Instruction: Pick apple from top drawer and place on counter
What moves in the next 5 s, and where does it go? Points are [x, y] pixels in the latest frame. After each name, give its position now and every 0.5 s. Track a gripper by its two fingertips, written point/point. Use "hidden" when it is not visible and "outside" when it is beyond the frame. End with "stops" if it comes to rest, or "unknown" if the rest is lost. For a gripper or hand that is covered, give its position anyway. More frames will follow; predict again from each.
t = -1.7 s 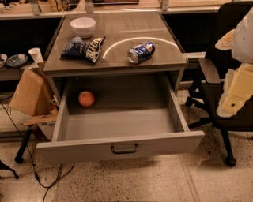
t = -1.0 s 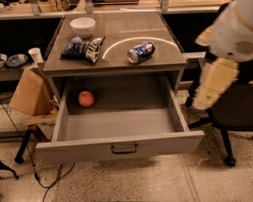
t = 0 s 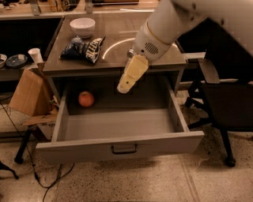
robot gripper: [122, 91]/[134, 46] [110, 85]/[132, 51] [104, 81]/[130, 54] [99, 82]/[127, 58] [91, 88]/[121, 68] [80, 89]/[109, 73] [72, 83]/[100, 71] [71, 83]/[100, 72] [69, 81]/[98, 73] [68, 84]/[95, 77] [73, 89]/[99, 84]

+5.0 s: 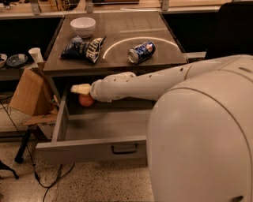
robot gripper: [73, 89]/[99, 84] [70, 90]/[96, 84] [67, 90]/[93, 84] [60, 90]/[86, 83] [61, 92]/[87, 85] [66, 95]/[91, 89] [69, 98]/[95, 91] [71, 99]/[96, 92] [72, 99]/[97, 93] [73, 101]/[99, 94] [75, 101]/[100, 95]

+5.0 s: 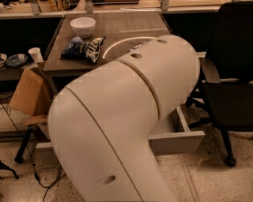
robot gripper: [75, 101]/[100, 95] [75, 102]/[101, 96] [75, 102]/[101, 97] [75, 102]/[100, 97] [74, 100]/[99, 95] [73, 99]/[99, 95] [75, 98]/[97, 95] [78, 97]/[94, 95] stops

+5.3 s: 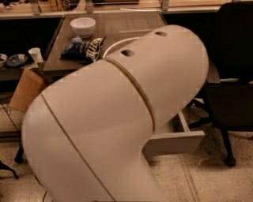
red apple: hidden hidden [115, 100] [120, 89] [125, 77] [129, 69] [133, 59] [126, 48] [118, 37] [119, 33] [137, 40]
blue Pepsi can: hidden [141, 52] [141, 52] hidden hidden hidden [141, 52] [141, 52] [141, 52] [146, 52] [159, 52]
robot gripper: [85, 99]/[100, 98] [97, 98]/[112, 98] [108, 95]/[123, 96] [111, 83]/[128, 85] [115, 71]/[134, 75] [119, 62]/[139, 67] [122, 51]/[145, 57] [116, 40]/[137, 44] [110, 28]/[130, 32] [109, 21]/[125, 23] [117, 19]/[126, 21]

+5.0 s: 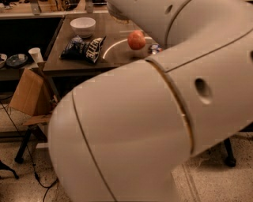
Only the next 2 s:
robot gripper: [117, 19]/[126, 21] [119, 21]/[127, 22] [119, 20]/[126, 22] [113, 17]/[127, 21] [100, 9]/[134, 18]

